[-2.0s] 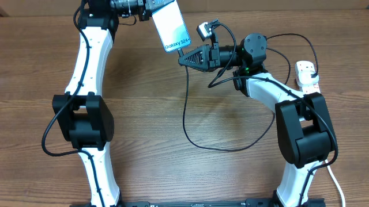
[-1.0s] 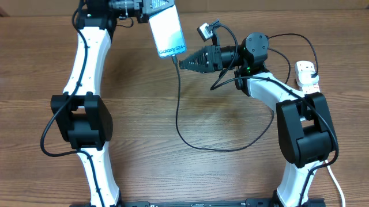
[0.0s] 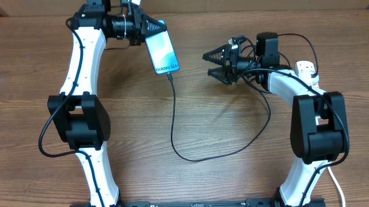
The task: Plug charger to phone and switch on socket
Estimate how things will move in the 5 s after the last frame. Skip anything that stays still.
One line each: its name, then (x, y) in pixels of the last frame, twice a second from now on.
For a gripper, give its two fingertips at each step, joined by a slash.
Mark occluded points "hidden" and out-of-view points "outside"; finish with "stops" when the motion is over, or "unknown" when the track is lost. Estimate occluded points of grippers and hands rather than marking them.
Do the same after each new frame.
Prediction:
Galaxy smartphone with blue screen: (161, 48) (175, 68) (182, 79) (191, 91) (192, 92) (193, 92) (192, 91) (191, 91) (190, 91) stops
black charging cable: (246, 97) (247, 103) (247, 105) (249, 109) stops
robot's left gripper: (166, 29)/(166, 29) (181, 51)/(181, 50) (189, 64)/(189, 64) (197, 78)/(197, 78) (197, 78)/(197, 78) (196, 78)/(198, 78) (195, 79)/(200, 76) (193, 79)/(203, 74) (188, 79)/(207, 70) (179, 83)/(200, 74) (170, 87)/(192, 78)
robot's right gripper: (204, 58)/(209, 72) (210, 70)/(224, 81) (220, 65)/(240, 75) (222, 66)/(242, 76) stops

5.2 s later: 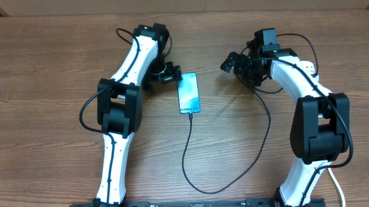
robot's left gripper: (152, 93)/(176, 87) (136, 64)/(169, 58) stops
robot's right gripper: (223, 67)/(243, 77) (223, 67)/(244, 77) (223, 67)/(244, 77) (228, 48)/(247, 59) (361, 28)/outside (344, 53)/(363, 71) (316, 63)/(330, 78) (301, 66)/(318, 79) (301, 68)/(319, 82) stops

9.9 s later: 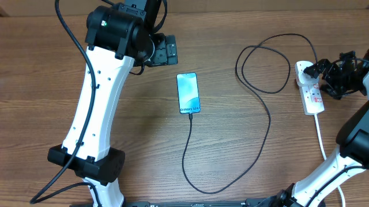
robot's left gripper: (136, 63)/(170, 57) (136, 63)/(170, 57) (136, 63)/(170, 57) (136, 62)/(170, 57) (136, 62)/(170, 57) (136, 63)/(170, 57) (136, 62)/(170, 57) (136, 62)/(170, 57) (135, 62)/(169, 57) (137, 46)/(171, 40) (139, 45)/(175, 44)
robot's right gripper: (305, 71)/(320, 86) (298, 71)/(315, 83) (298, 73)/(316, 85) (296, 72)/(313, 84) (296, 73)/(313, 86) (316, 65)/(336, 81) (328, 58)/(354, 72) stops

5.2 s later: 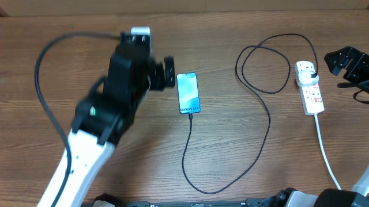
robot's left gripper: (134, 61)/(169, 61) (111, 80)/(146, 88) (104, 106)/(138, 114) (103, 118)/(134, 121) (98, 121)/(130, 122) stops
robot's right gripper: (327, 58)/(354, 72) (327, 58)/(354, 72) (327, 58)/(354, 72) (327, 58)/(353, 72) (327, 58)/(353, 72) (327, 58)/(353, 72) (327, 58)/(354, 72) (327, 58)/(353, 72) (328, 58)/(354, 72) (332, 53)/(359, 66) (292, 55)/(323, 54)

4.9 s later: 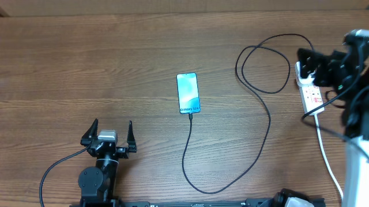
robot's right gripper: (301, 51)/(332, 53) (271, 80)/(303, 72) (259, 112)/(288, 103) (257, 121)/(285, 114) (255, 120)/(285, 113) (256, 120)/(285, 113) (258, 118)/(289, 110) (259, 119)/(289, 113) (264, 116)/(294, 114) stops

